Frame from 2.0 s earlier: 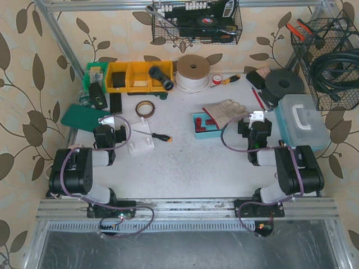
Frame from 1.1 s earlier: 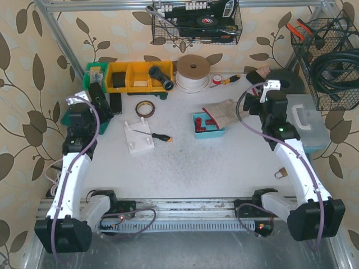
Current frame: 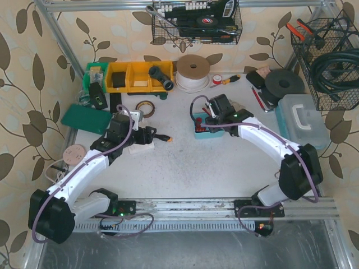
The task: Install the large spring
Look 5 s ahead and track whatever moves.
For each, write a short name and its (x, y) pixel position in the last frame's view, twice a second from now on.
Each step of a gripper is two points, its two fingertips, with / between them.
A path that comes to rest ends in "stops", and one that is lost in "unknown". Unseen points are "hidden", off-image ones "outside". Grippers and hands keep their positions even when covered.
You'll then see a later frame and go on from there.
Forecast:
beige work glove: (224, 113) (226, 112) (232, 108) (236, 98) (233, 98) stops
black and orange screwdriver: (153, 136) (153, 136) (153, 136) (153, 136) (153, 136) (153, 136) (153, 136) (153, 136) (153, 136) (154, 135) (161, 134)
robot's left gripper: (141, 129)/(156, 130) (137, 129)/(153, 131) (137, 128)/(153, 130) (137, 128)/(152, 130) (136, 130)/(151, 131) (132, 130)/(144, 124) (151, 134)/(158, 126) (158, 136)/(164, 128) (158, 141)/(163, 133) (161, 140)/(164, 135) (167, 142)/(170, 138)
robot's right gripper: (209, 123)/(221, 118) (215, 123)/(221, 120) (227, 112)/(228, 111) (226, 102)/(227, 102) (223, 100)/(235, 98) (216, 114)/(237, 111) (224, 120)/(247, 118) (229, 116)/(253, 117) stops

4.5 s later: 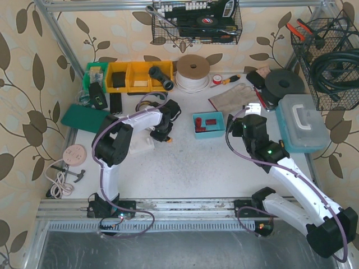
black and orange screwdriver: (154, 135) (162, 134) (174, 125) (176, 112) (169, 108) stops
robot's left gripper: (161, 140)/(164, 135) (167, 143)/(171, 139) (176, 136)/(181, 133) (173, 118)/(179, 119) (167, 115)/(172, 116) (163, 113)/(174, 116) (150, 105)/(167, 107) (116, 125)/(130, 121) (108, 140)/(116, 133) (119, 132)/(122, 128) (123, 133)/(126, 130)
robot's right gripper: (230, 116)/(253, 116) (231, 116)/(254, 117) (231, 116)/(255, 117) (231, 116)/(255, 117) (230, 117)/(253, 118) (230, 117)/(253, 117) (224, 121)/(244, 119) (221, 121)/(240, 119) (206, 122)/(217, 119) (203, 120)/(214, 117) (203, 120)/(213, 117)

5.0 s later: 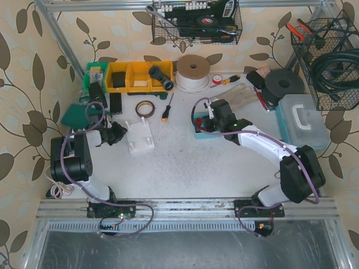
robot's left gripper: (123, 133)/(126, 130) (133, 129)/(136, 126) (124, 134)/(131, 128) (113, 138)/(126, 128) (114, 138)/(127, 129) (112, 138)/(126, 129) (107, 143)/(121, 132) (94, 148)/(109, 134) stops
robot's right gripper: (203, 120)/(212, 117) (199, 125)/(208, 122) (195, 124)/(204, 121) (194, 122)/(202, 119) (194, 121)/(199, 119) (196, 117)/(201, 114) (184, 121)/(188, 118) (150, 123)/(154, 119) (139, 119)/(143, 115) (135, 119)/(139, 115) (135, 119)/(138, 115)

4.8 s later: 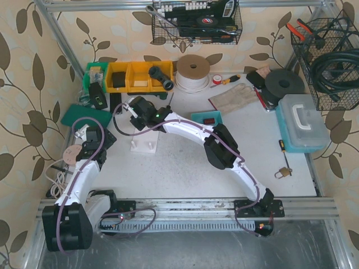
robot's left gripper: (91, 148)/(107, 134) (91, 148)/(107, 134) (92, 148)/(107, 134) (105, 137)/(121, 128) (124, 131)/(141, 129) (125, 132)/(143, 131) (124, 133)/(142, 131) (123, 131)/(141, 130) (121, 131)/(139, 130) (118, 132)/(138, 129) (129, 130)/(139, 129)
robot's right gripper: (135, 118)/(138, 114) (136, 120)/(139, 116) (134, 121)/(141, 115) (161, 107)/(169, 101) (201, 109)/(206, 107) (208, 123)/(216, 120) (204, 119)/(215, 116) (203, 121)/(215, 118) (201, 121)/(213, 119) (202, 121)/(211, 119) (197, 111)/(207, 110)

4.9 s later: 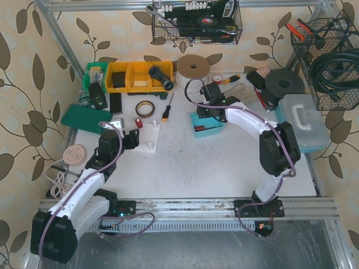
thick red spring: hidden (196, 119) (195, 124) (192, 124) (190, 125) (189, 125) (188, 125) (183, 126) hidden hidden hidden
robot's left gripper: (125, 132)/(138, 130) (165, 123)/(174, 131) (181, 120)/(187, 132) (187, 120)/(191, 132) (188, 121)/(192, 131) (189, 121)/(192, 130) (189, 123)/(192, 129) (185, 124)/(188, 130) (147, 112)/(153, 114) (119, 129)/(126, 129) (124, 137)/(131, 137)
robot's right gripper: (198, 111)/(208, 110) (192, 118)/(200, 117) (190, 125)/(197, 123) (186, 126)/(193, 125) (184, 126)/(191, 125) (183, 126)/(190, 125) (183, 126)/(190, 125) (188, 121)/(202, 120) (208, 117)/(227, 115) (211, 122)/(231, 120) (211, 122)/(231, 120)

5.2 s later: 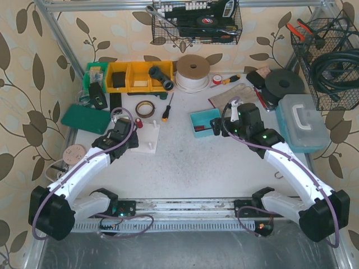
robot's left gripper: (126, 137)/(133, 136) (128, 138)/(134, 137) (130, 141)/(136, 140) (130, 142)/(136, 142) (124, 142)/(137, 140) (126, 123)/(143, 122) (140, 128)/(156, 129) (136, 124)/(153, 127) stops
robot's right gripper: (211, 122)/(230, 120) (211, 122)/(230, 120) (211, 122)/(230, 120) (210, 122)/(229, 120) (210, 123)/(229, 120) (205, 121)/(222, 120) (205, 122)/(215, 120) (200, 124)/(212, 120) (199, 124)/(212, 120) (201, 127)/(214, 121) (200, 130)/(213, 125)

